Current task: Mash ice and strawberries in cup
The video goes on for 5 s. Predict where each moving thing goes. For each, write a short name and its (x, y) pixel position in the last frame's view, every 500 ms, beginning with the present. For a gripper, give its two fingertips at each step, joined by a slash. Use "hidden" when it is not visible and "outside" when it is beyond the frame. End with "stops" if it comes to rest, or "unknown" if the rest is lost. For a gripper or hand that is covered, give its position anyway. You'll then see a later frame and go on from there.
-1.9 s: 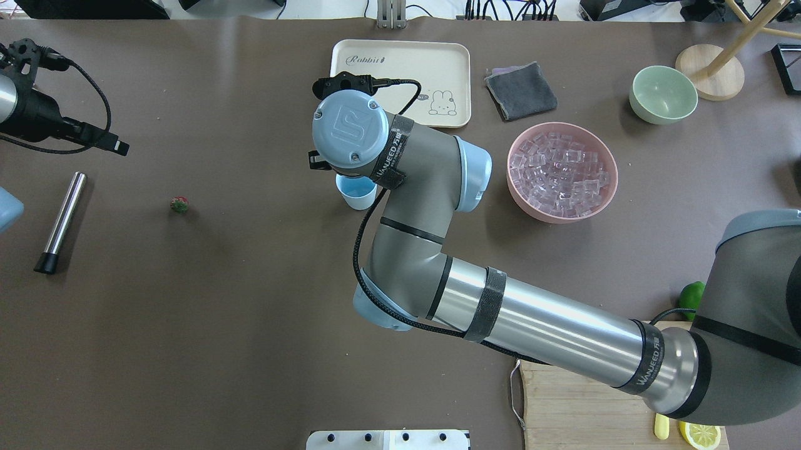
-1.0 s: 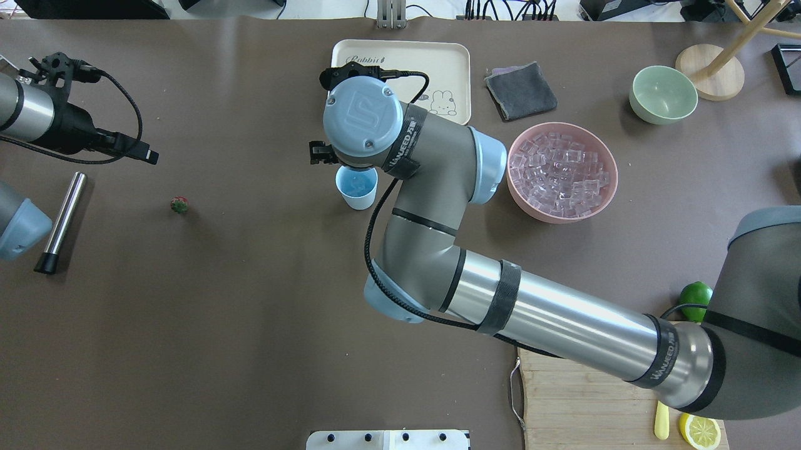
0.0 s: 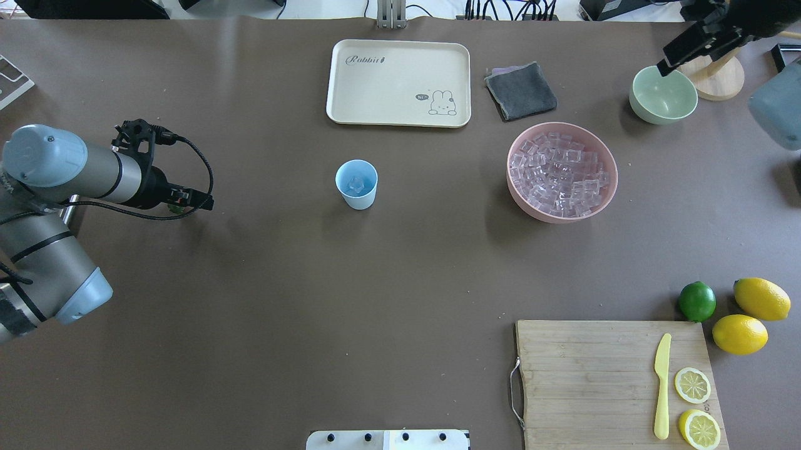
red strawberry: (179, 205) (179, 205) (179, 205) (180, 202) (183, 188) (247, 163) (307, 158) (344, 167) (353, 173) (356, 175) (360, 179)
robot's left gripper: (174, 196)/(212, 205) (169, 198)/(207, 207) (170, 198)/(200, 204) (176, 199)/(194, 203) (178, 187)/(192, 189) (242, 152)/(257, 154) (306, 152)/(322, 153) (340, 165)/(357, 167) (343, 168)/(360, 171) (347, 169)/(363, 171) (352, 167)/(368, 169)
robot's right gripper: (658, 70)/(706, 56) (711, 82)/(757, 64) (720, 94)/(766, 75) (724, 99)/(770, 81) (723, 99)/(769, 81) (726, 104)/(772, 85) (788, 128)/outside outside outside outside outside

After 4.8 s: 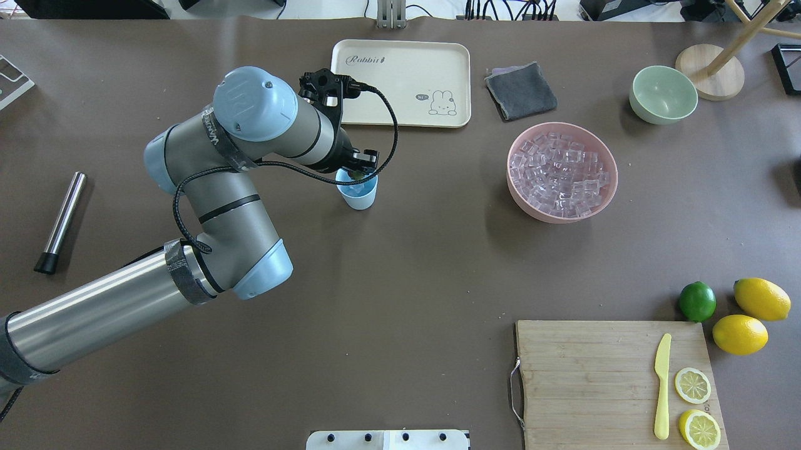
red strawberry: (359, 174) (360, 190) stops
robot's left gripper: (352, 167)/(368, 169) (349, 166)/(372, 169) (296, 144)/(340, 148) (162, 116)/(206, 116) (55, 147)/(99, 150) (33, 169)/(77, 171) (41, 176)/(85, 177) (53, 186)/(96, 187) (57, 193)/(96, 195) (64, 201)/(99, 203) (70, 202)/(97, 204)

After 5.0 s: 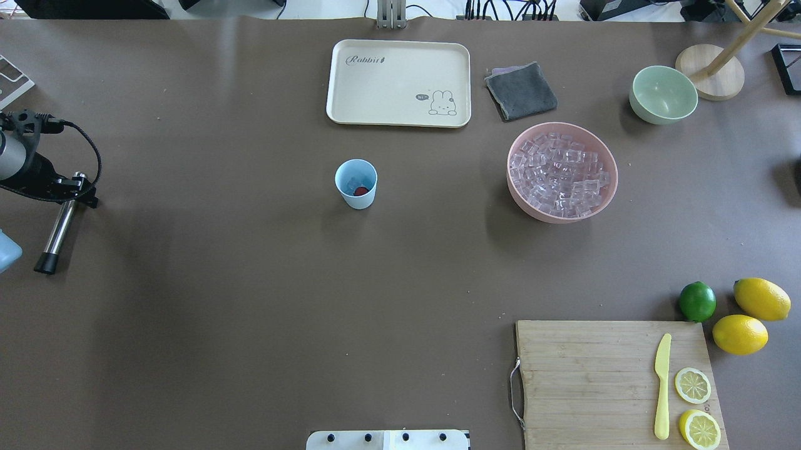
steel muddler with black tip: (63, 222) (69, 224) (77, 220) (106, 184) (177, 116) (226, 102) (271, 98) (316, 93) (320, 90) (316, 87) (323, 96)
robot's left gripper: (70, 202)/(97, 204) (76, 203)/(94, 204) (84, 201)/(96, 202) (114, 164)/(127, 165) (180, 93)/(193, 93) (245, 53)/(259, 51) (295, 54)/(310, 52) (303, 51)/(318, 48) (321, 82)/(336, 80) (302, 59)/(317, 57) (309, 65)/(325, 62)

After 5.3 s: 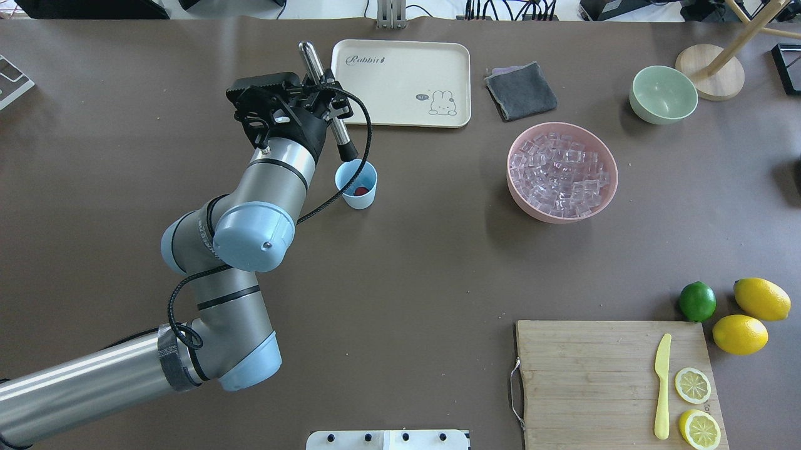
steel muddler with black tip: (328, 101) (338, 123) (337, 127) (338, 133) (341, 134) (342, 113) (342, 103) (341, 113) (343, 127) (347, 139) (345, 138)
robot's left gripper: (314, 75)/(330, 73) (325, 99)/(341, 97) (324, 101)/(339, 99) (323, 108)/(339, 106) (327, 112)/(342, 110) (331, 83)/(347, 81) (326, 73)/(342, 72) (331, 88)/(347, 86) (331, 101)/(347, 100) (335, 114)/(351, 113) (333, 114)/(349, 113)

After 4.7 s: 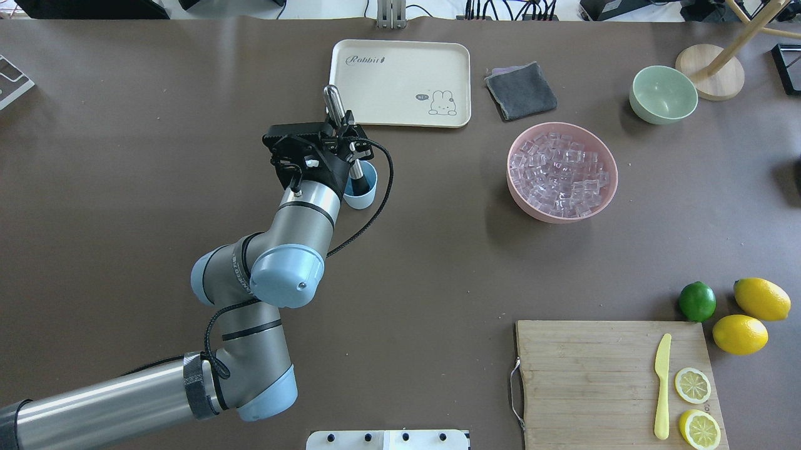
steel muddler with black tip: (347, 140) (344, 136) (337, 115) (274, 96) (162, 118) (69, 159) (59, 199) (58, 208) stops
robot's left gripper: (335, 114)/(350, 113) (332, 115)/(347, 114) (328, 87)/(343, 86) (277, 59)/(292, 58) (144, 84)/(157, 81) (56, 139)/(69, 137) (68, 177)/(80, 178) (66, 186)/(79, 188) (30, 163)/(71, 166) outside/(43, 101) outside

